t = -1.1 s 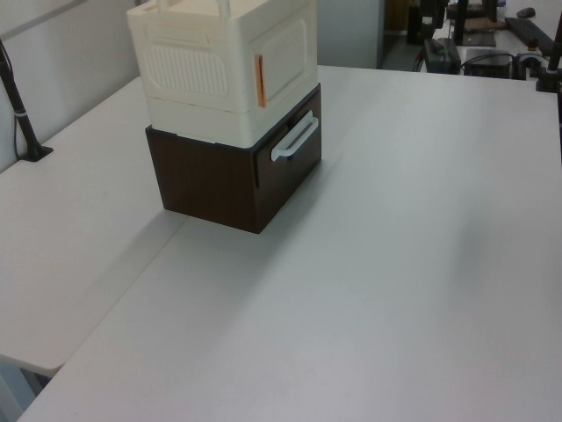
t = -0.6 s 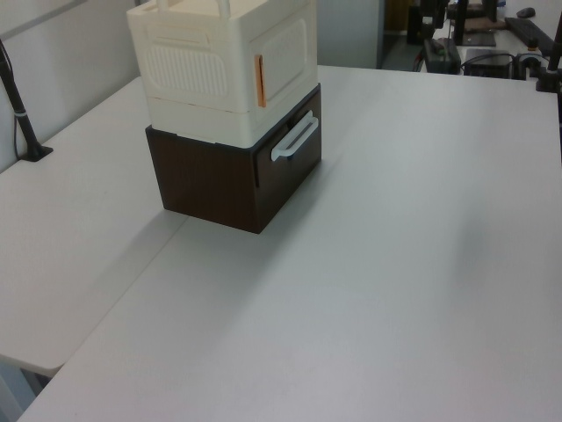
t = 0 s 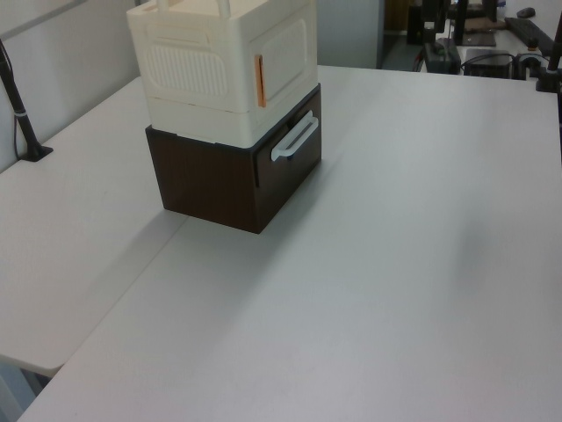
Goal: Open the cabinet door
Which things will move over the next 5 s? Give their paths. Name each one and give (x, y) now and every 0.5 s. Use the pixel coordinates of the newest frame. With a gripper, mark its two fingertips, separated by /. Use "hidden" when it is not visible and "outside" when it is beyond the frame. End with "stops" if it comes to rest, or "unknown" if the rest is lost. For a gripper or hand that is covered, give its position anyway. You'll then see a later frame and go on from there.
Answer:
gripper: (438, 34)/(429, 43) (434, 42)/(427, 52) (434, 42)/(427, 52) (432, 49)/(428, 56) (429, 58)/(428, 59) (410, 61)/(409, 62) (355, 52)/(353, 54) (309, 71)/(303, 75) (280, 79)/(269, 88) (265, 77)/(253, 85) (259, 80)/(256, 82)

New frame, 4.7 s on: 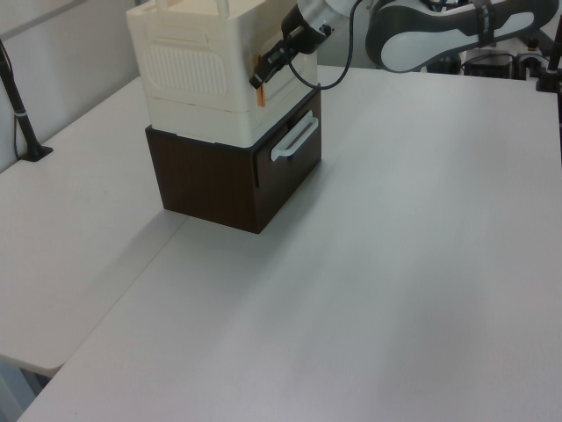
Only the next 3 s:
cream cabinet door with orange handle: (280, 60) (279, 59) (288, 62) (299, 65) (306, 66) stops
gripper: (262, 79)/(253, 85) (259, 79)/(256, 82) (273, 82)/(270, 85) (318, 85)/(315, 88) (380, 82)/(374, 98) (434, 41)/(429, 56) (443, 30)/(429, 44)

